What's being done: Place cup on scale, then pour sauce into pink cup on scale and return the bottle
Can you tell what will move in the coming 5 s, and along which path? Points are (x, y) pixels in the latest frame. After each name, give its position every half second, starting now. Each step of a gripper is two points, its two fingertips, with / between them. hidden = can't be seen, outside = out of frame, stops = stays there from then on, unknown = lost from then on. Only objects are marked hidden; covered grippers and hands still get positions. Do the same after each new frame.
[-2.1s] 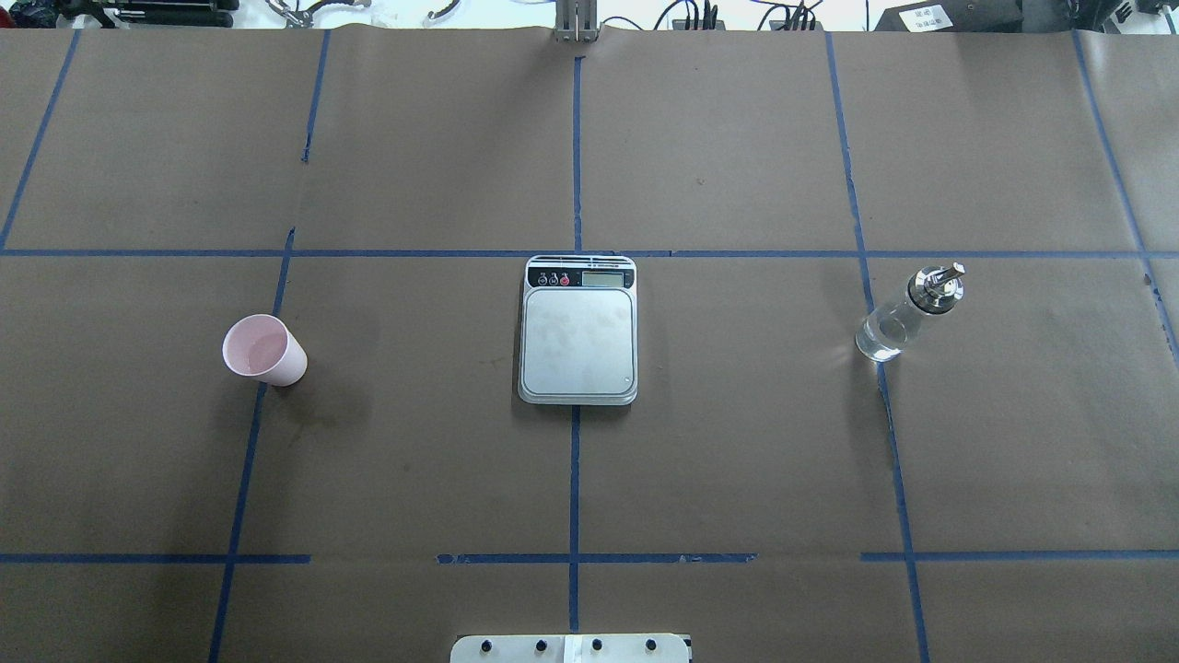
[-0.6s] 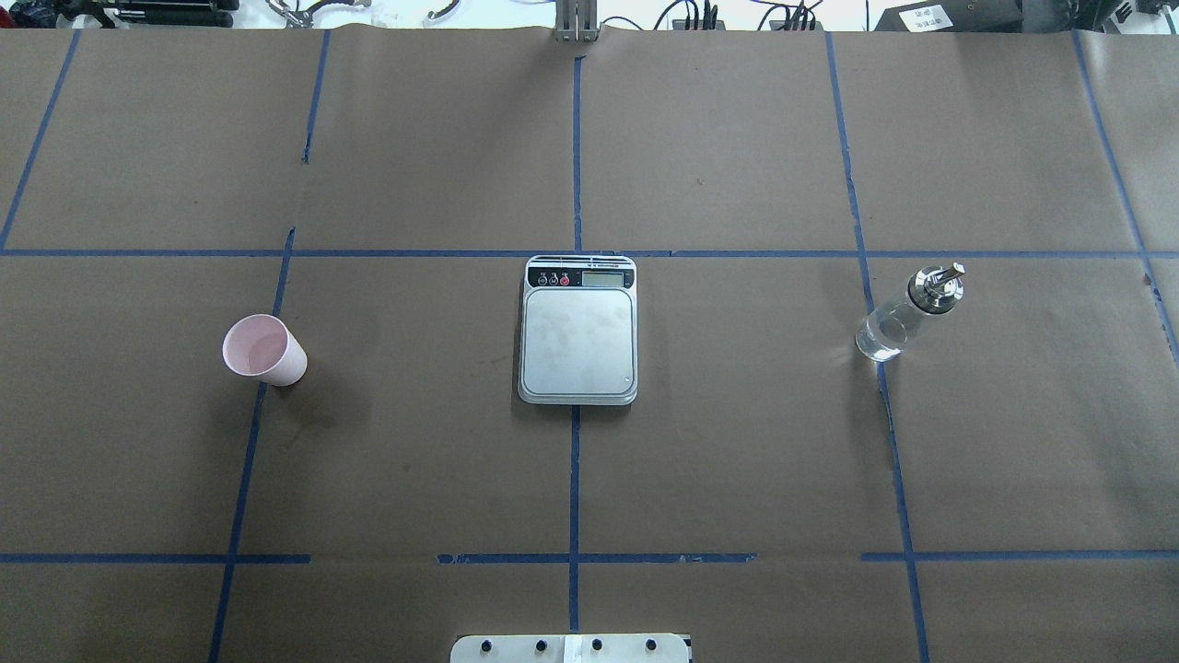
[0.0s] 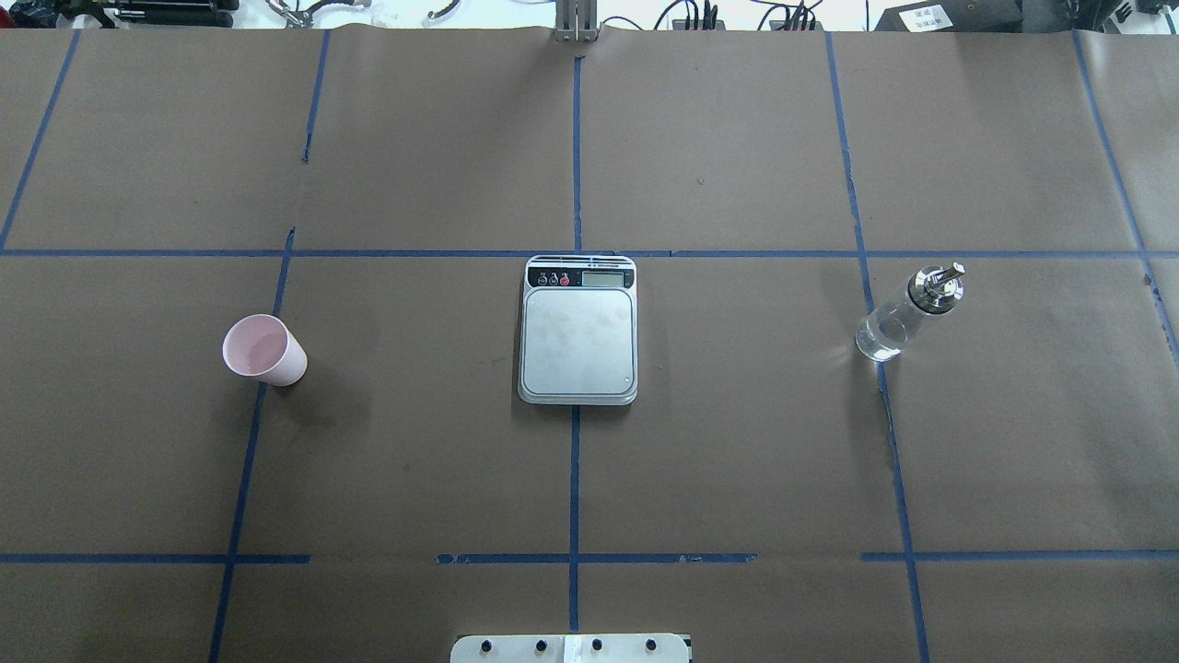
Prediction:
pink cup: (265, 350) (265, 350) (265, 350) (266, 350) (267, 350) (268, 350) (274, 352) (308, 335) (438, 310) (560, 307) (585, 317)
left gripper: outside (107, 228)/(105, 240) (224, 284)/(222, 296) (260, 312)/(258, 326) (257, 321)/(255, 335) (254, 331)/(252, 345) (254, 340)/(252, 353) (293, 323)/(291, 335) (439, 289)/(436, 300) (573, 279)/(569, 290) (601, 288)/(597, 299)

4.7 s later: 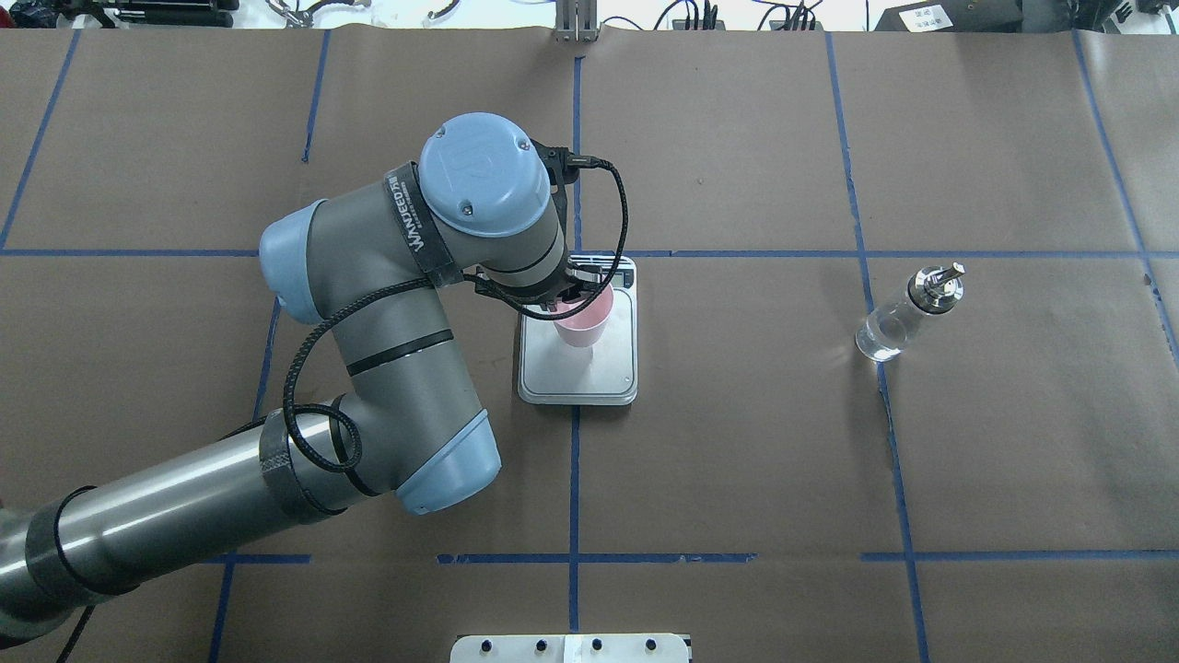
left gripper: (599, 282)/(595, 293) (602, 292)/(598, 303) (565, 275)/(561, 287) (523, 255)/(518, 269) (392, 226)/(385, 242) outside outside outside outside outside outside
right gripper: outside outside outside outside outside outside (1056, 226)/(1055, 212) (975, 294)/(975, 278) (949, 344)/(945, 326) (953, 358)/(947, 334) (932, 351)/(931, 327)

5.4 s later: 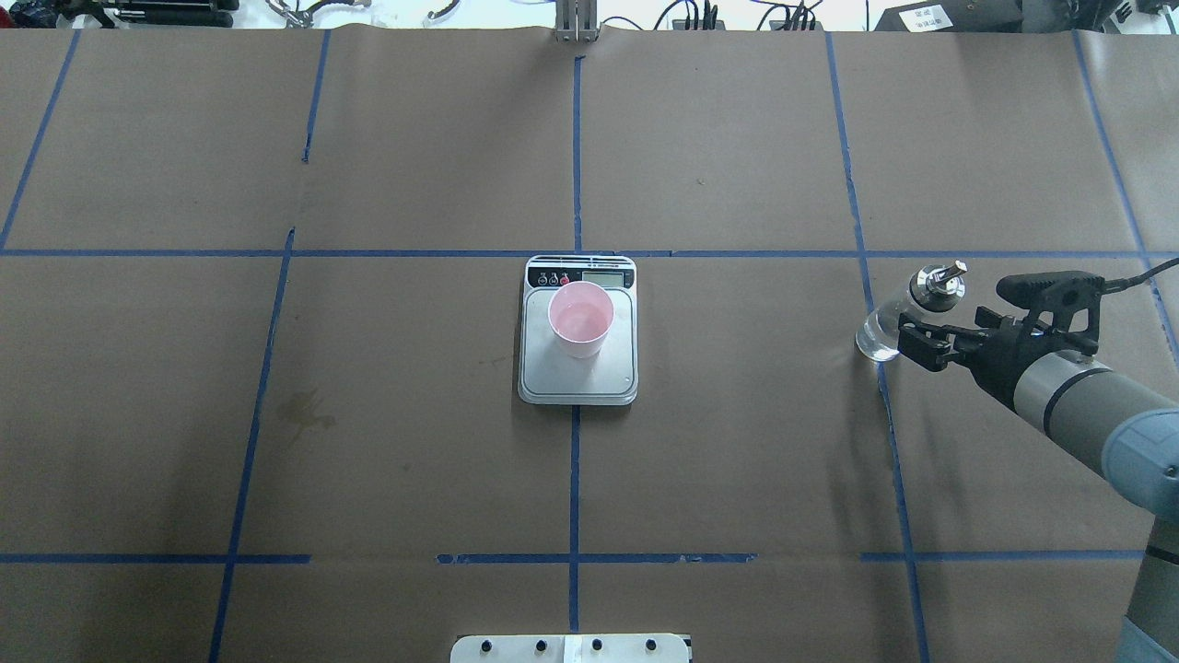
clear glass bottle with metal spout: (908, 315) (906, 313) (905, 311) (908, 308) (909, 303) (883, 280) (842, 256) (766, 224) (724, 219) (707, 234) (714, 241)
right gripper: (901, 346)/(906, 320) (884, 340)/(898, 315) (868, 333)/(890, 309) (870, 327)/(897, 304) (870, 320)/(903, 297) (848, 297)/(887, 275) (814, 271)/(860, 250) (738, 233)/(791, 220) (698, 232)/(751, 203) (707, 254)/(721, 204) (712, 259)/(723, 208)

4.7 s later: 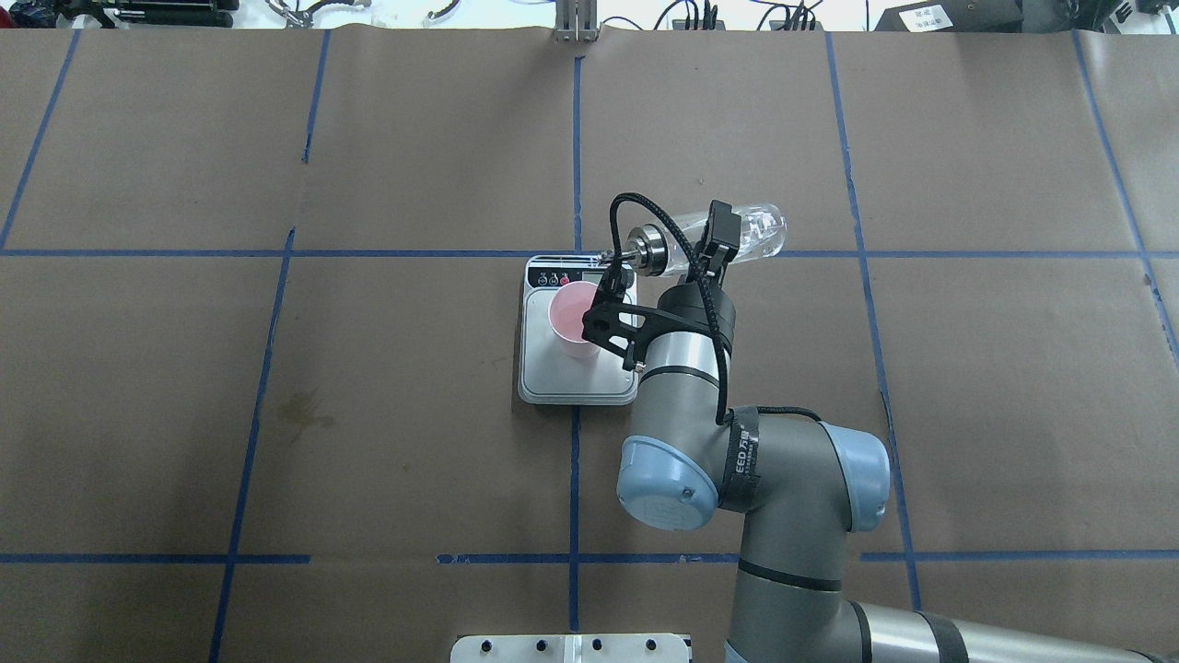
right gripper: (711, 258)/(720, 206) (713, 260)/(725, 210) (711, 258)/(723, 209) (702, 252)/(713, 204) (697, 248)/(707, 201) (695, 245)/(701, 201) stops

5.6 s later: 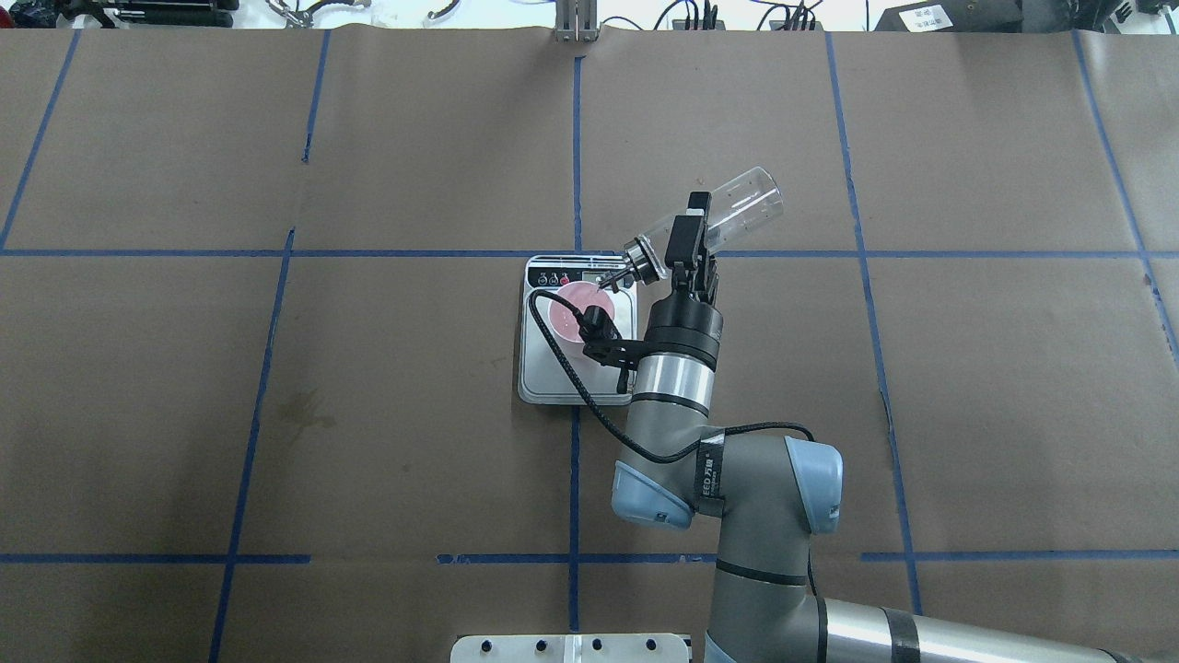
clear glass bottle with metal spout: (702, 225) (702, 225) (702, 225) (702, 225) (700, 224) (694, 225) (686, 230) (697, 232) (710, 235) (723, 237) (769, 255)
right gripper: (696, 239)/(700, 193) (696, 239)/(699, 193) (696, 239)/(699, 193) (696, 239)/(698, 193) (695, 238)/(698, 192) (691, 240)/(698, 194) (686, 245)/(696, 197) (690, 247)/(716, 206) (695, 250)/(737, 216) (700, 252)/(757, 226) (740, 271)/(798, 256)

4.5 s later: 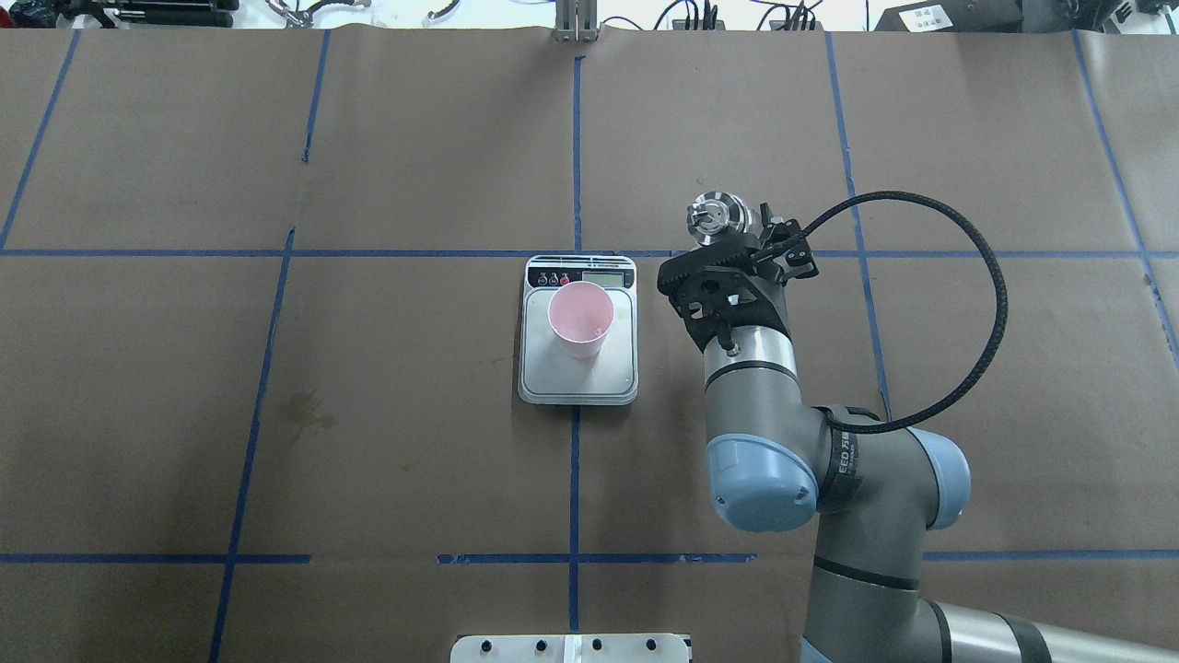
clear glass bottle with metal spout: (724, 238) (773, 256) (824, 284) (854, 305) (862, 314) (871, 323) (875, 328) (877, 328) (881, 332) stops
right gripper: (700, 252)/(759, 227) (744, 272)/(802, 259) (789, 297)/(843, 294) (816, 313)/(867, 316) (826, 319)/(876, 325) (837, 325)/(885, 334) (842, 328)/(890, 339) (842, 328)/(892, 339) (838, 326)/(897, 341) (832, 331)/(904, 345) (840, 354)/(912, 368)

